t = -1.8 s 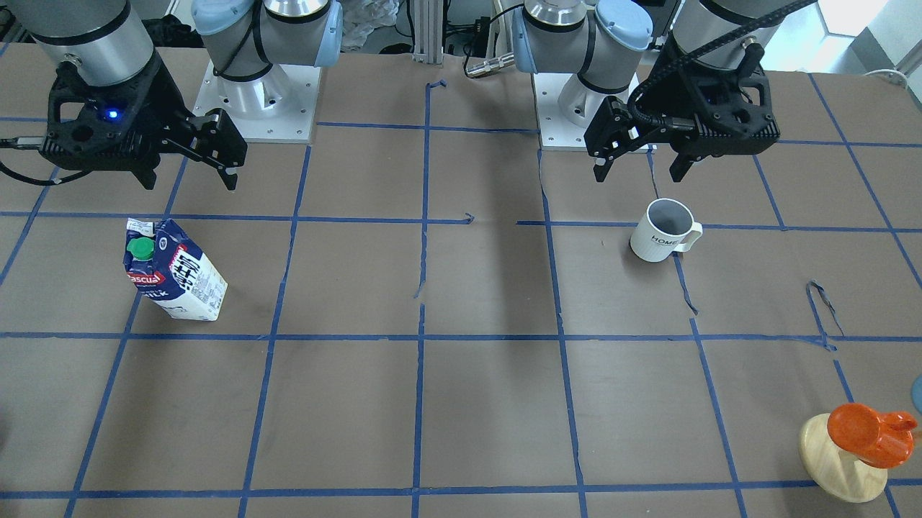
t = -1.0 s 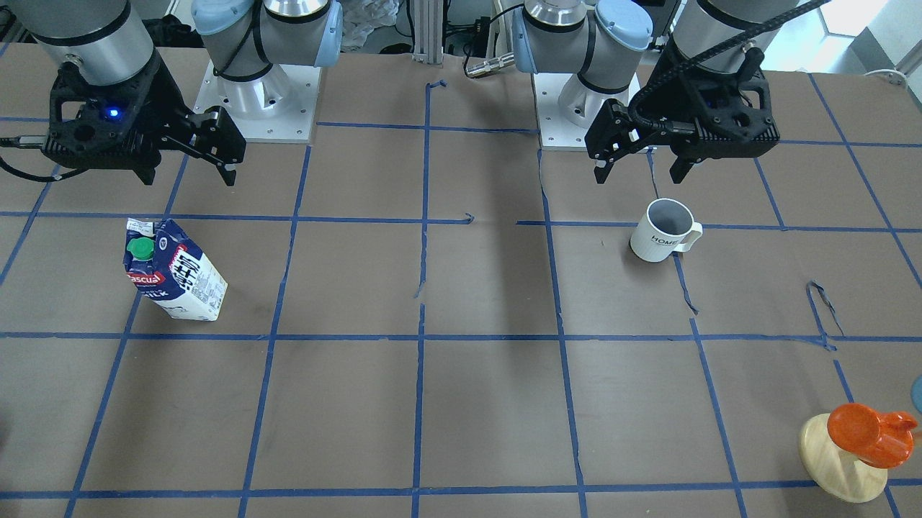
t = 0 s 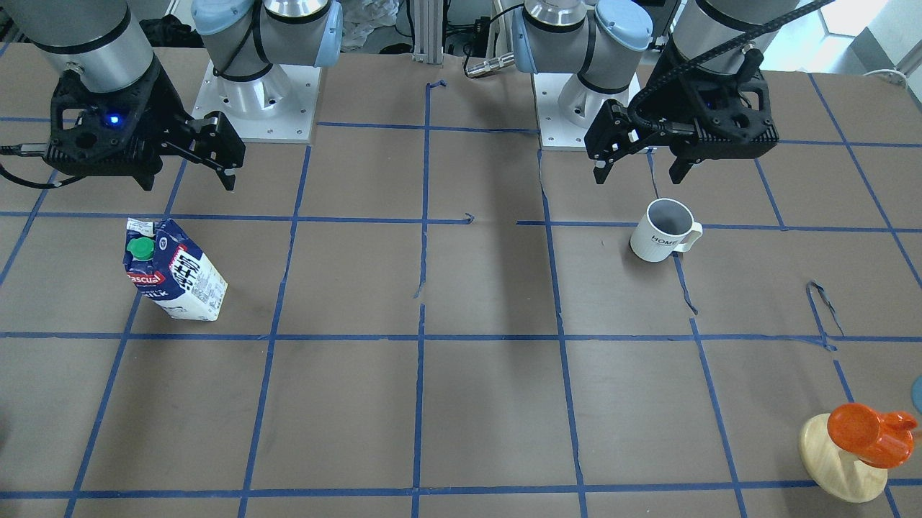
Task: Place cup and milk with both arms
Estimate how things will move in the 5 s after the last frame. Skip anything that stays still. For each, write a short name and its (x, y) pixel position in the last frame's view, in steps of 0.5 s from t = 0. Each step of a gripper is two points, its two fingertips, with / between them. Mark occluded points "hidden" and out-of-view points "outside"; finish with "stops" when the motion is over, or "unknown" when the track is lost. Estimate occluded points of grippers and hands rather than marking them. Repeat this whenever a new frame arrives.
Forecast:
white mug: (664, 230) (664, 230) (664, 230) (664, 230) (664, 230) (664, 230) (664, 230) (664, 230) (664, 230) (666, 234) (644, 244)
robot's left gripper: (670, 178)/(601, 179) (671, 178)/(602, 179) (671, 176)/(602, 178) (662, 167)/(596, 169) (652, 156)/(591, 158) (656, 174)/(601, 175) (670, 204)/(621, 206) (668, 217)/(622, 217) (653, 224)/(635, 225) (647, 226)/(644, 226) (652, 227)/(649, 227)
robot's right gripper: (228, 184)/(154, 184) (225, 185)/(151, 184) (224, 186)/(150, 183) (194, 195)/(120, 188) (159, 226)/(88, 215) (164, 238)/(100, 229) (161, 245)/(97, 241) (167, 257)/(106, 252) (172, 260)/(120, 257) (175, 257)/(127, 254) (176, 253)/(132, 250)

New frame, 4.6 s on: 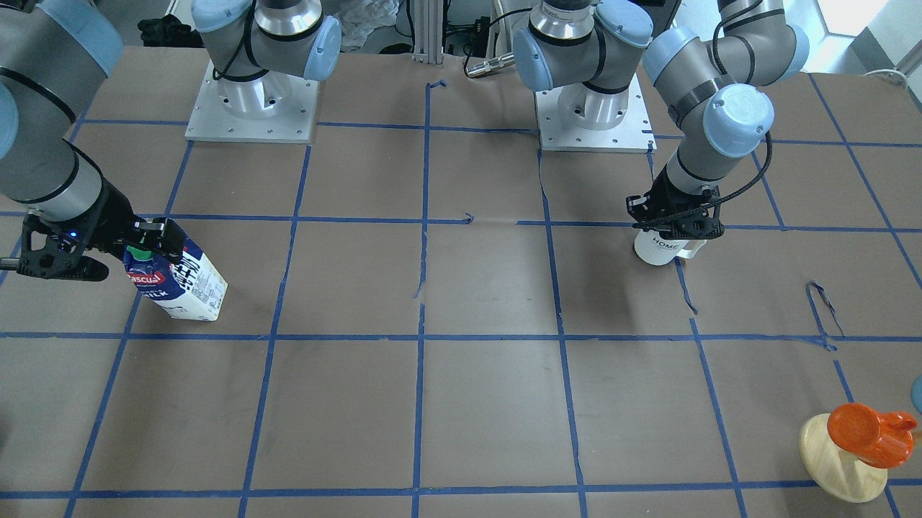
blue and white milk carton: (176, 270) (173, 271) (171, 272) (169, 273) (189, 273) (209, 274) (221, 276) (231, 277) (259, 280) (287, 284) (317, 290)
white mug: (667, 235) (637, 247) (606, 259) (576, 271) (508, 281) (449, 289) (428, 289) (424, 289) stops
robot's left gripper: (648, 226)/(646, 226) (647, 229)/(644, 229) (604, 253)/(601, 254) (535, 272)/(533, 273) (473, 281)/(470, 282) (421, 288)/(419, 290) (405, 293)/(402, 294) (399, 287)/(394, 289) (418, 282)/(379, 297) (515, 260)/(450, 271) (618, 204)/(548, 203)
robot's right gripper: (176, 256)/(129, 253) (174, 254)/(133, 251) (162, 254)/(139, 252) (160, 254)/(136, 253) (172, 255)/(149, 253) (204, 255)/(182, 253) (214, 256)/(191, 254) (217, 256)/(193, 254) (232, 257)/(209, 255) (283, 263)/(260, 262) (342, 274)/(319, 274)

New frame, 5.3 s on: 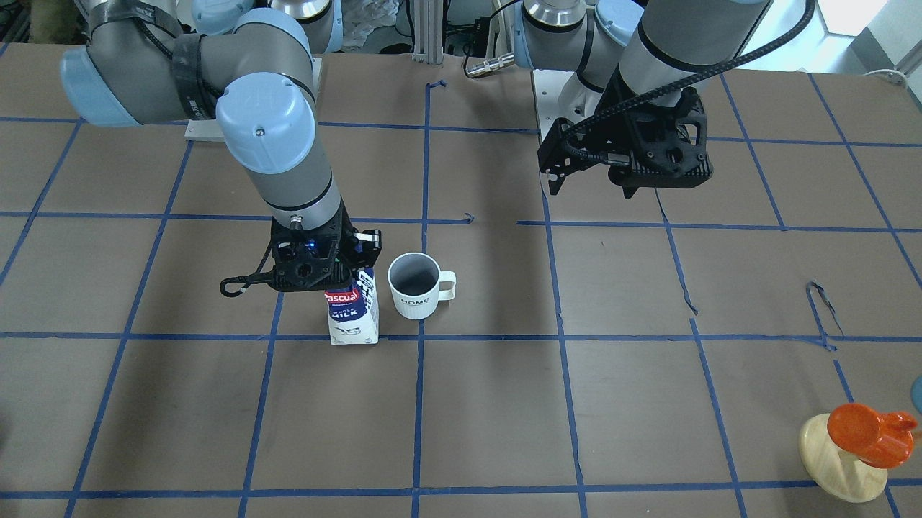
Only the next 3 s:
robot's left gripper: (624, 190)/(559, 188) (645, 201)/(577, 200) (656, 194)/(588, 195) stops
robot's right gripper: (358, 270)/(335, 272) (365, 263)/(342, 264) (377, 266)/(328, 268) (332, 265)/(267, 261) (204, 258)/(132, 241) (195, 205)/(120, 187) (246, 192)/(174, 182)

